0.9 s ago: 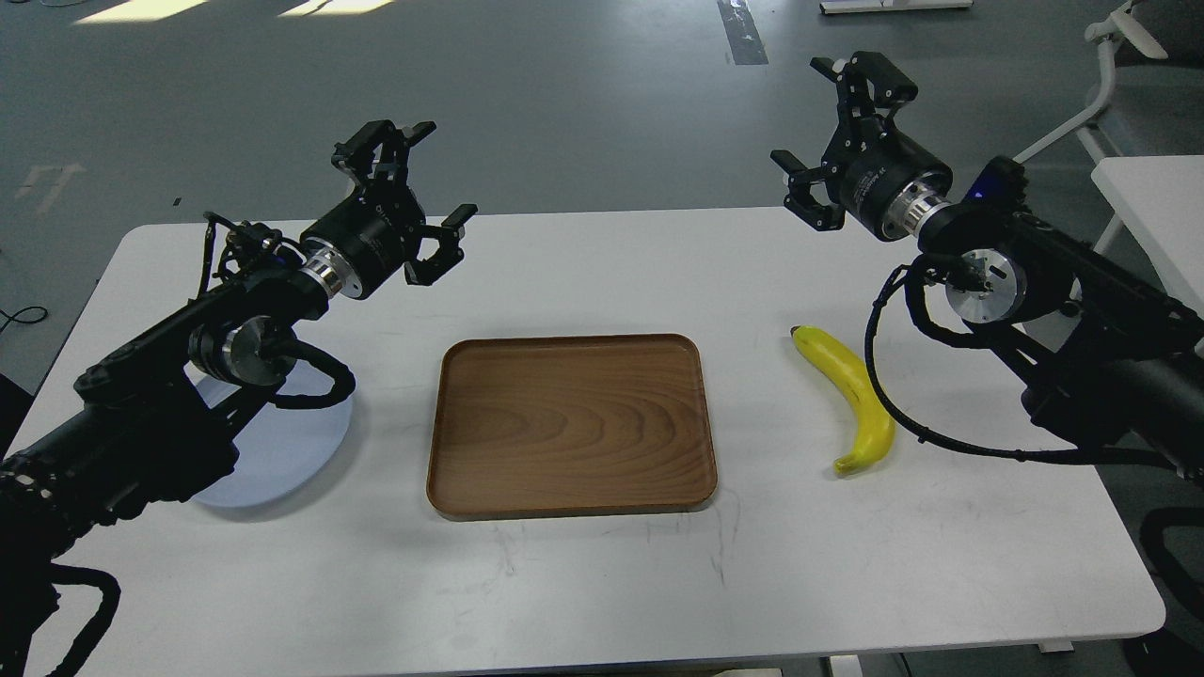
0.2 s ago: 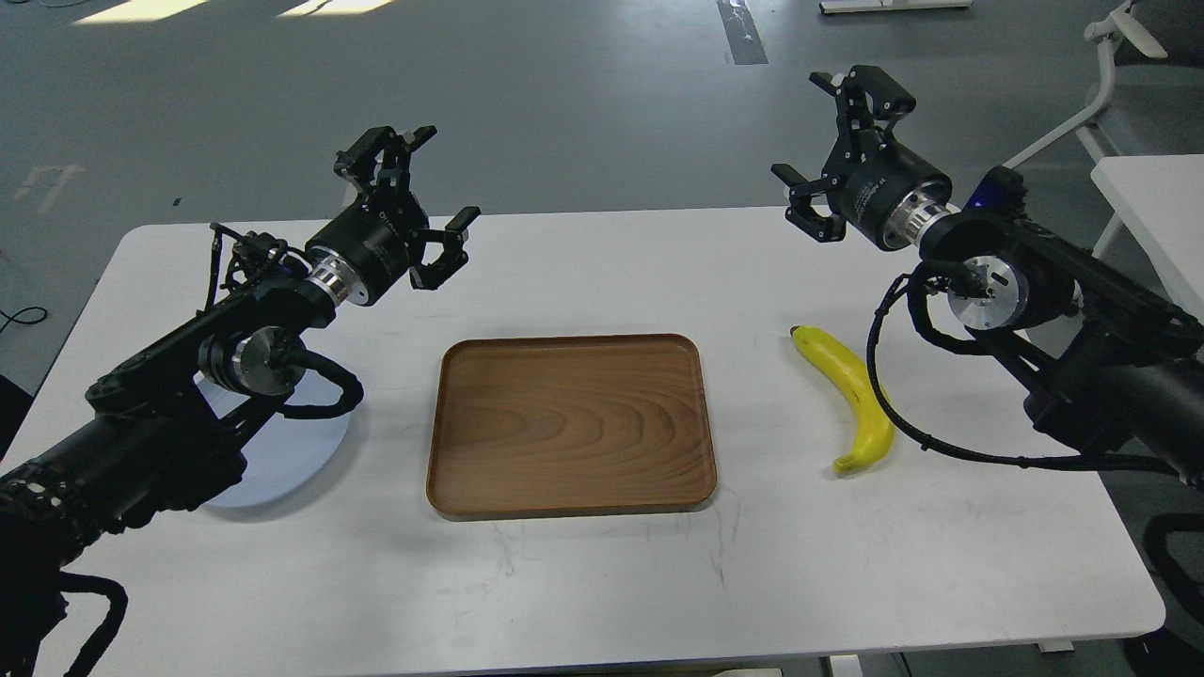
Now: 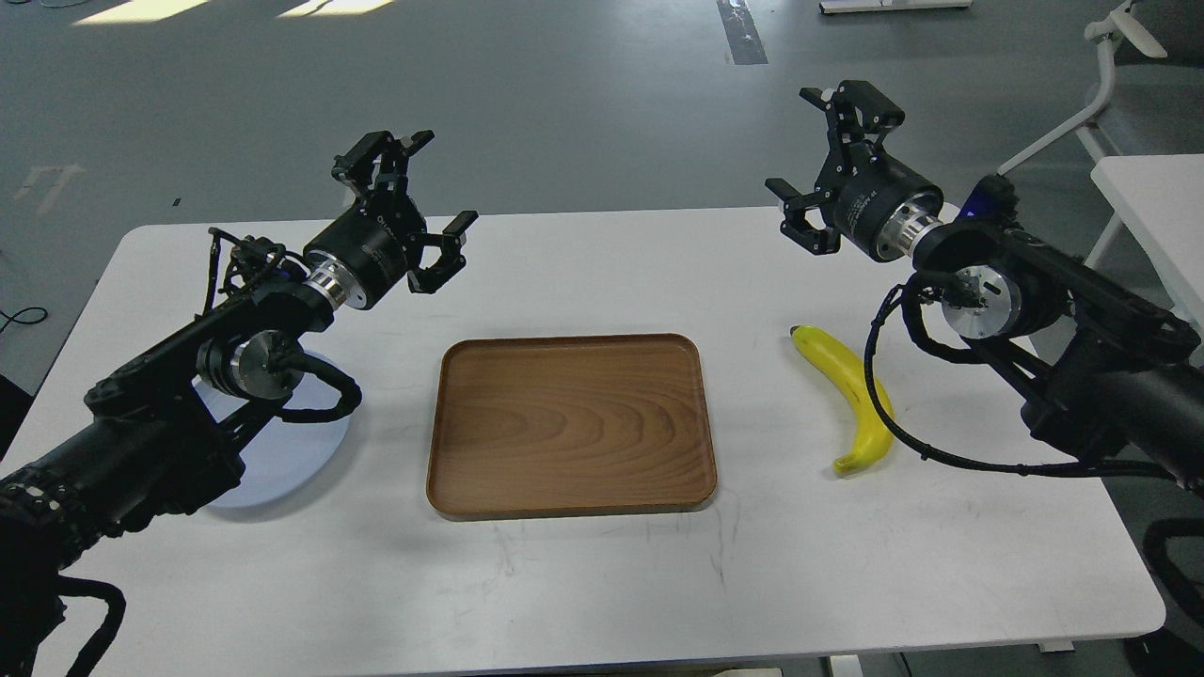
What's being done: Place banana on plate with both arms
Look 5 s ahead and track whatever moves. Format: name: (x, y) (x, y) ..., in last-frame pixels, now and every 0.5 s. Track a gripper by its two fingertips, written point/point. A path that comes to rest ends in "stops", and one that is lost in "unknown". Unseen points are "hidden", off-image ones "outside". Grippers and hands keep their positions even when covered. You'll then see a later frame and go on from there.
light blue plate: (260, 429) (260, 429) (260, 429) (260, 429) (260, 429) (260, 429) (260, 429) (260, 429) (261, 426) (266, 409) (389, 352)
robot's left gripper: (422, 132)/(466, 204) (413, 121)/(461, 192) (419, 127)/(464, 198) (422, 129)/(465, 201) (404, 174)/(362, 194) (243, 340)/(179, 341) (223, 394)/(160, 401) (217, 414)/(154, 421) (199, 428)/(191, 429) (175, 403)/(175, 403) (319, 306)/(319, 306)
robot's right gripper: (811, 89)/(775, 172) (810, 91)/(775, 174) (812, 91)/(778, 174) (808, 98)/(775, 180) (814, 97)/(780, 179) (812, 102)/(780, 184) (812, 103)/(780, 184) (808, 110)/(777, 191) (816, 107)/(786, 189) (820, 106)/(789, 188) (847, 90)/(816, 174)

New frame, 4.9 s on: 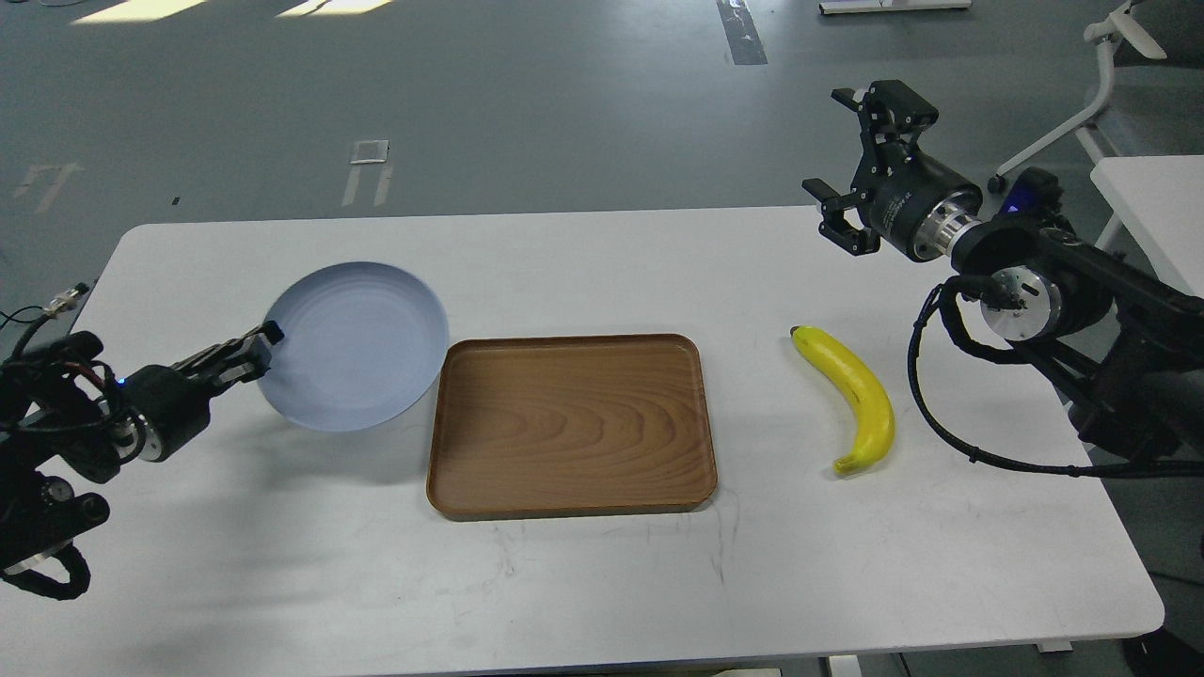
light blue plate: (354, 346) (564, 380) (590, 415) stops
yellow banana: (854, 395) (854, 395) (854, 395) (854, 395) (854, 395) (854, 395) (831, 381) (762, 350) (664, 372) (609, 400) (608, 411)
robot's left gripper: (274, 327)/(274, 327) (508, 336)/(508, 336) (531, 366)/(531, 366) (534, 304)/(486, 307) (386, 80)/(404, 152) (324, 95)/(353, 169) (318, 111)/(345, 183) (335, 121)/(361, 192) (337, 122)/(363, 192) (335, 135)/(360, 205) (345, 137)/(371, 206)
robot's right gripper: (845, 89)/(814, 172) (892, 72)/(859, 158) (915, 70)/(880, 156) (921, 78)/(891, 164) (871, 297)/(930, 298) (801, 350)/(855, 336) (814, 379)/(829, 373) (747, 319)/(756, 314) (602, 360)/(610, 351) (574, 402)/(614, 353) (555, 315)/(608, 290)

